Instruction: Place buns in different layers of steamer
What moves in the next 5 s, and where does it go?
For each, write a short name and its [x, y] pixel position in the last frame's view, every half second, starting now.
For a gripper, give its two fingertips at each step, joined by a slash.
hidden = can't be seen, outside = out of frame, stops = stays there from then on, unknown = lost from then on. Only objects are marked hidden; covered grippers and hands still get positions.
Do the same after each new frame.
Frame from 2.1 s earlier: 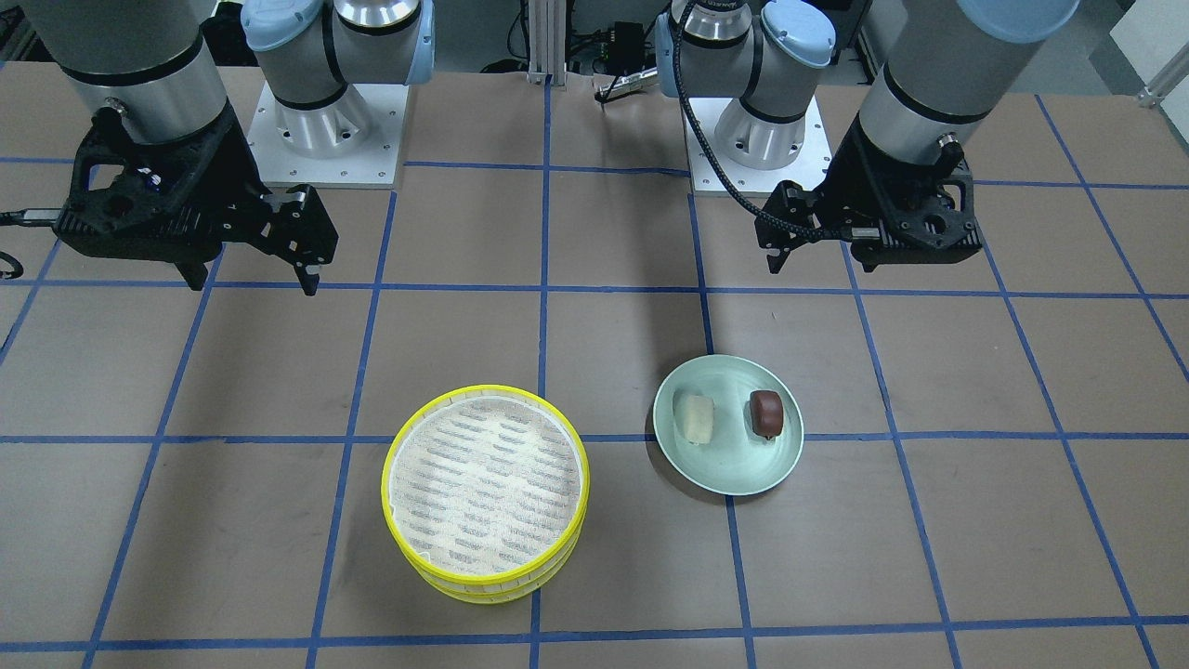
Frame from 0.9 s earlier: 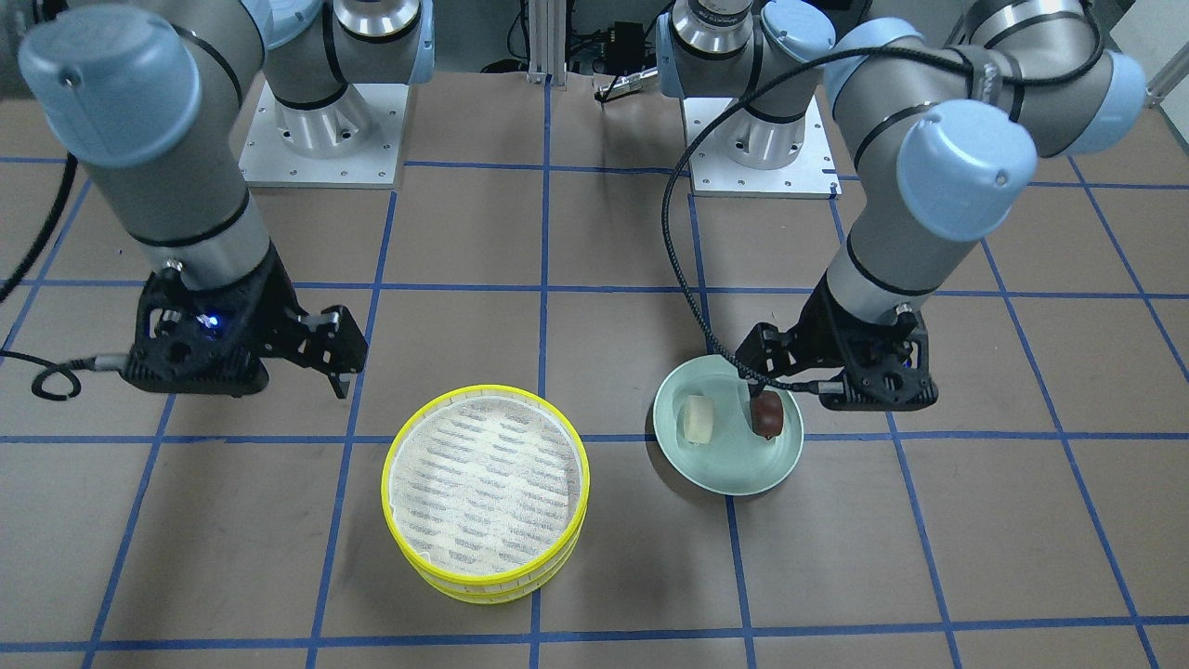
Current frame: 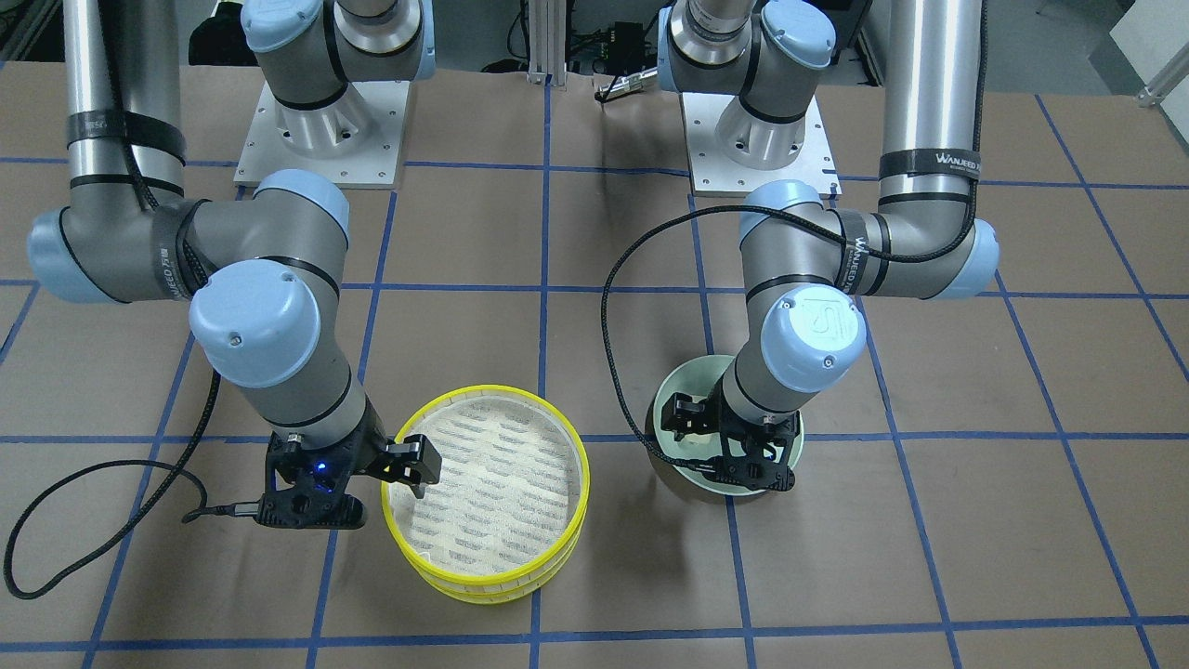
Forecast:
yellow-rimmed steamer layer: [485, 487] [482, 488] [474, 499] [417, 480] [317, 460] [189, 439] [175, 437] [173, 437] [243, 459] [342, 491] [423, 516]
yellow-rimmed steamer layer: [487, 507] [485, 508] [485, 533] stops
white bun: [695, 418] [695, 418] [695, 418] hidden hidden [589, 496] [568, 514] [545, 533] stops
robot's left gripper: [751, 444]/[687, 436] [741, 438]/[688, 430] [726, 434]/[677, 427] [713, 437]/[698, 434] [711, 454]/[700, 453] [610, 492]/[602, 491] [541, 517]/[534, 516] [543, 524]/[510, 523] [574, 526]/[501, 520] [723, 485]/[643, 476] [839, 423]/[757, 418]
robot's right gripper: [421, 493]/[345, 493] [414, 497]/[361, 494] [388, 494]/[381, 494] [350, 469]/[342, 469] [204, 448]/[195, 448] [78, 428]/[69, 427] [68, 426]/[58, 426] [69, 426]/[59, 425] [93, 429]/[84, 429] [212, 452]/[203, 451] [352, 503]/[344, 501]

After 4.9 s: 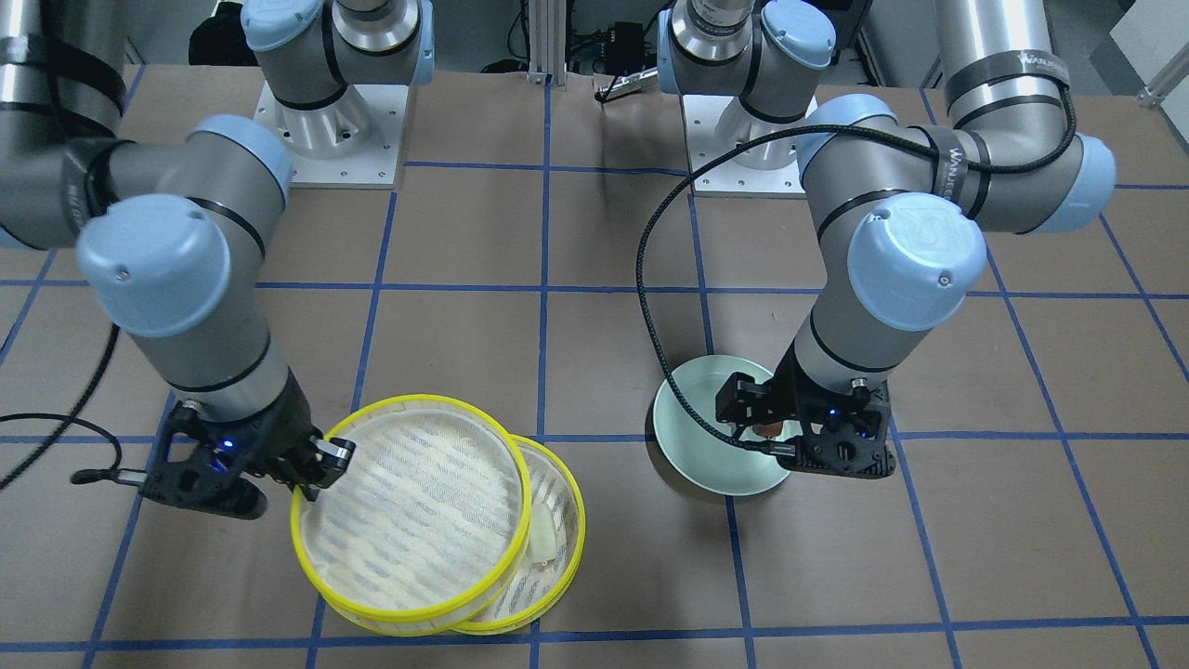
yellow-rimmed steamer layer: [412, 513] [450, 524] [479, 530] [492, 525] [490, 524] [484, 524] stops
robot's left gripper: [822, 437]/[740, 430] [818, 400]/[744, 395] [795, 401]/[728, 396] [789, 412]/[724, 406] [782, 413]/[731, 408] [768, 419]/[753, 417] [780, 420]/[768, 419] [794, 400]/[786, 399] stops
robot's right gripper: [318, 493]/[309, 492] [386, 510]/[379, 508] [393, 507]/[386, 505] [407, 502]/[400, 500] [399, 502]/[391, 500] stops

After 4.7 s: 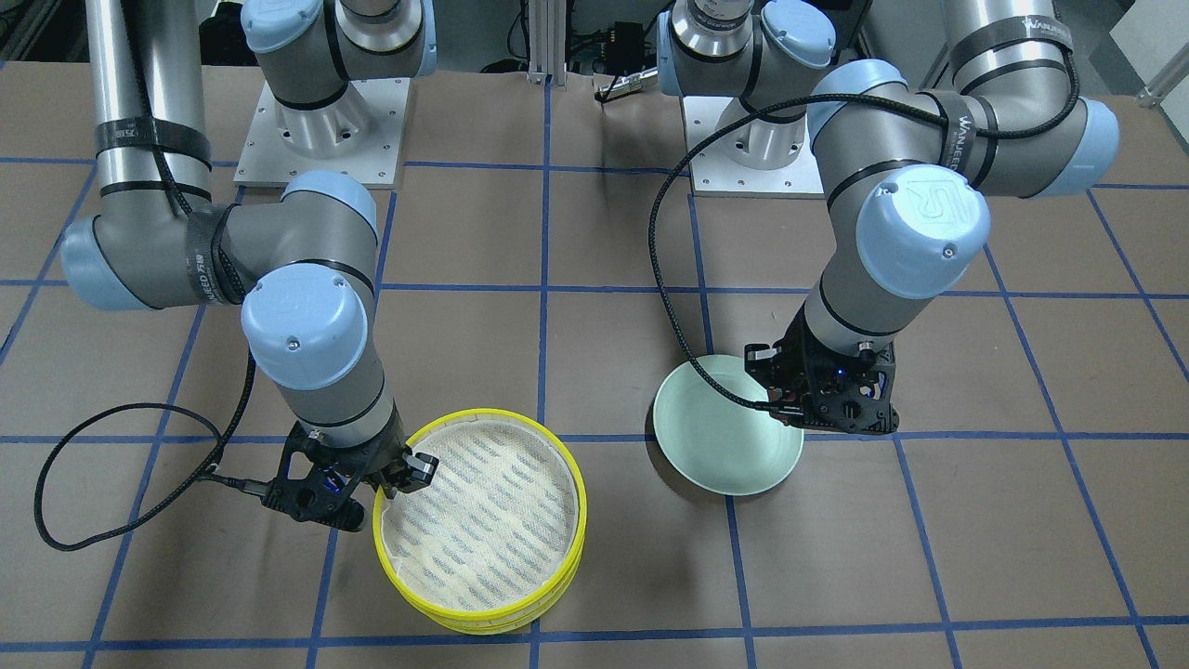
brown bun: hidden hidden hidden [765, 414] [708, 434] [582, 476] [524, 508] [501, 534] [484, 553] [473, 562] [463, 571]
robot's left gripper: [794, 394]/[785, 394] [798, 394]/[790, 394] [798, 396]/[789, 395] [776, 403]/[767, 403] [650, 449]/[641, 448] [558, 479]/[550, 477] [544, 506]/[519, 502] [563, 505]/[488, 498] [558, 498]/[481, 492] [661, 465]/[580, 456] [827, 365]/[739, 360]
robot's right gripper: [395, 493]/[387, 491] [399, 493]/[391, 491] [408, 491]/[381, 484] [383, 427]/[301, 411] [363, 276]/[274, 265] [367, 250]/[277, 243] [365, 259]/[276, 252] [353, 269]/[263, 259] [350, 270]/[260, 260] [347, 273]/[256, 263] [345, 279]/[253, 270]

